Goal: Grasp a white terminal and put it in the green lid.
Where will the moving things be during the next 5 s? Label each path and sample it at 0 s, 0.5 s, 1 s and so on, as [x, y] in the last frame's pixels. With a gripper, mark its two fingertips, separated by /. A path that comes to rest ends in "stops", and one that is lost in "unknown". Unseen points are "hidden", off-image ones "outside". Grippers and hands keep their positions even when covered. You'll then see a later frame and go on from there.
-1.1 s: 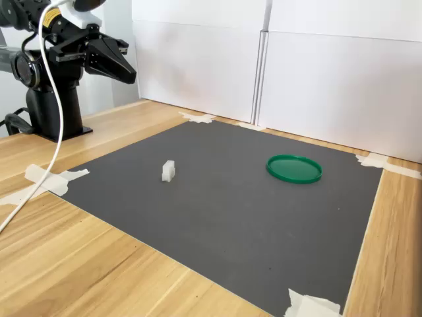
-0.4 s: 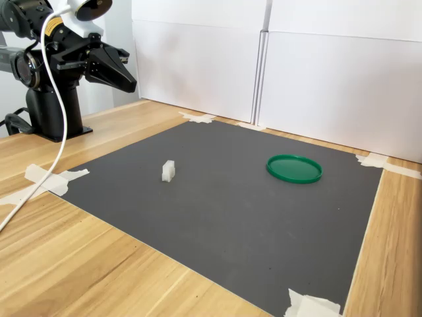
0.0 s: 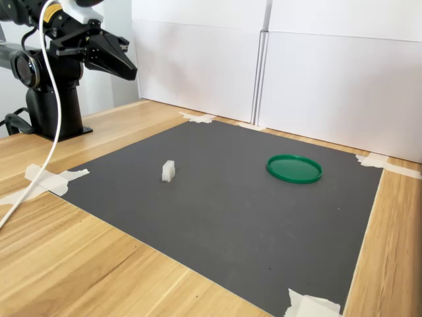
white terminal block: [169, 171] [169, 171] [169, 171] [169, 171] [169, 171] [169, 171] [169, 171] [169, 171] [169, 171] [169, 171] [184, 157]
black robot gripper: [133, 75]/[135, 74] [152, 52]/[155, 51] [163, 78]/[166, 76] [171, 89]/[172, 87] [162, 103]/[167, 98] [153, 115]/[164, 105] [154, 124]/[163, 110] [154, 147]/[164, 129] [165, 165]/[171, 146] [165, 177]/[172, 157] [180, 167]/[186, 150]

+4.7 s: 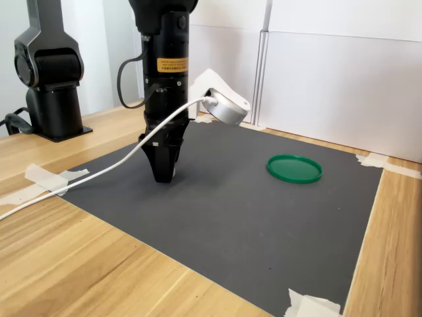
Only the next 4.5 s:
white terminal block: [169, 171] [195, 148] [221, 126] [261, 117] [296, 137] [293, 159] [295, 163] stops
black robot gripper: [164, 182]/[171, 162] [191, 157]/[196, 141] [219, 132]/[221, 120] [263, 122]/[259, 113] [302, 142]/[290, 134] [302, 160]/[289, 150] [292, 131]/[280, 124] [233, 57]/[227, 57] [155, 37]/[156, 26] [123, 76]/[129, 46]

